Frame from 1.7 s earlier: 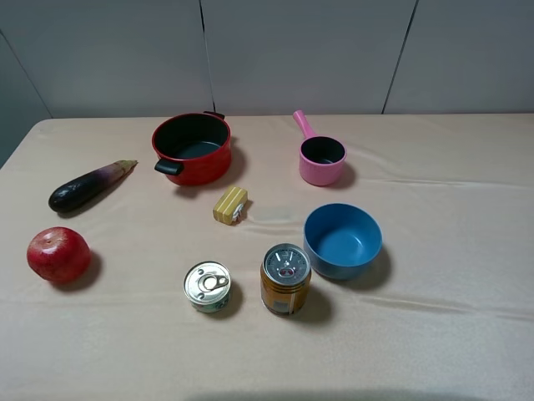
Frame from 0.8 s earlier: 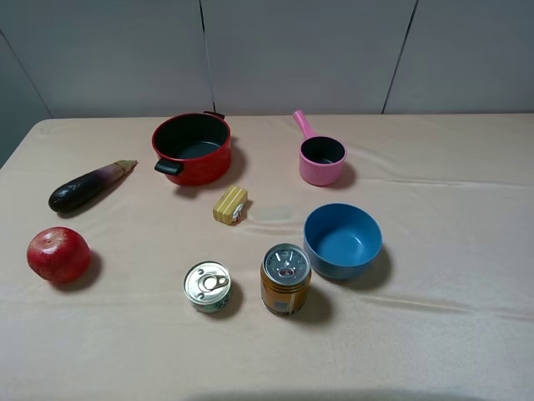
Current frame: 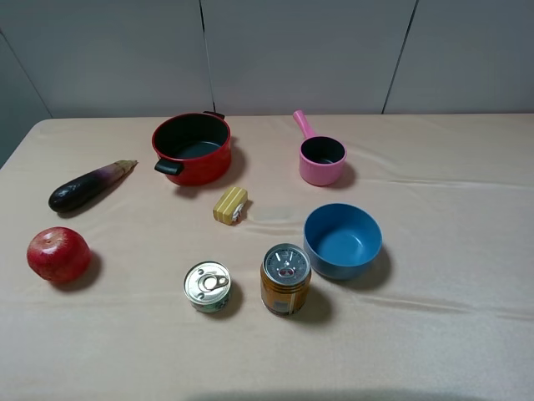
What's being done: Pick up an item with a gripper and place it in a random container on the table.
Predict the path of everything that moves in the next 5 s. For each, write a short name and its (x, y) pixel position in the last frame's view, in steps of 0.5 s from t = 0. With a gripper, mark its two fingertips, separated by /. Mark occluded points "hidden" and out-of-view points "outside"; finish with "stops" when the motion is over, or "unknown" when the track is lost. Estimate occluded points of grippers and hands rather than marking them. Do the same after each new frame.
black robot gripper: outside outside outside outside outside (465, 200)/(506, 140) (359, 206)/(413, 154) (266, 210)/(295, 179) (198, 203)/(175, 164) (126, 189)/(79, 147) outside

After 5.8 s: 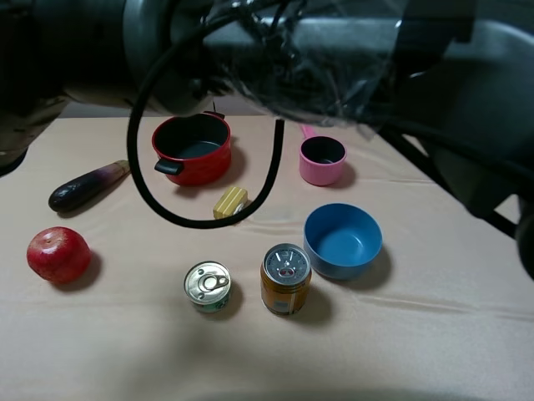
red pomegranate: (58, 255) (58, 255) (58, 255) (58, 255) (58, 255) (58, 255) (58, 255) (59, 255) (61, 251) (61, 251) (51, 235)
black robot gripper: outside outside (4, 269)/(0, 242) (18, 274)/(1, 249) (31, 273)/(3, 250) (40, 278)/(10, 255) (52, 286)/(20, 266) (55, 288)/(23, 268) (60, 282)/(28, 262) (60, 282)/(28, 262) (49, 268)/(15, 246)

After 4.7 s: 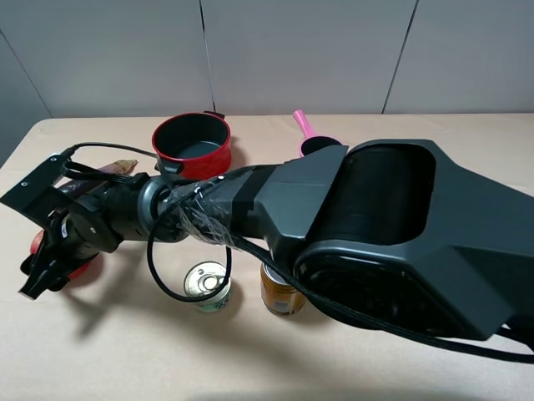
red pomegranate: (61, 251) (47, 227) (69, 191) (134, 160) (216, 135) (283, 118) (324, 123) (332, 137) (330, 139) (327, 139) (325, 140)
black robot gripper: (60, 282)/(28, 262) (43, 260)/(8, 238) (60, 219)/(25, 193) (127, 184)/(97, 156) (210, 153)/(189, 126) (275, 129)/(261, 103) (316, 133)/(305, 106) (324, 149)/(315, 123) (322, 152)/(314, 126) (319, 153)/(312, 127) (317, 154)/(310, 128)

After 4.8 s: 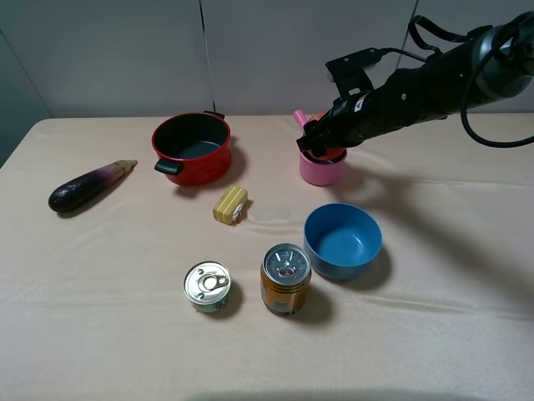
red pomegranate: (325, 140) (325, 140) (324, 147) (323, 152) stops
black robot gripper: (317, 154)/(310, 128) (317, 154)/(310, 128) (313, 155)/(306, 128) (311, 155)/(304, 128) (327, 146)/(316, 122) (352, 131)/(334, 112) (378, 120)/(358, 105) (413, 151)/(441, 123) (479, 216)/(520, 178) (522, 266)/(532, 213) outside

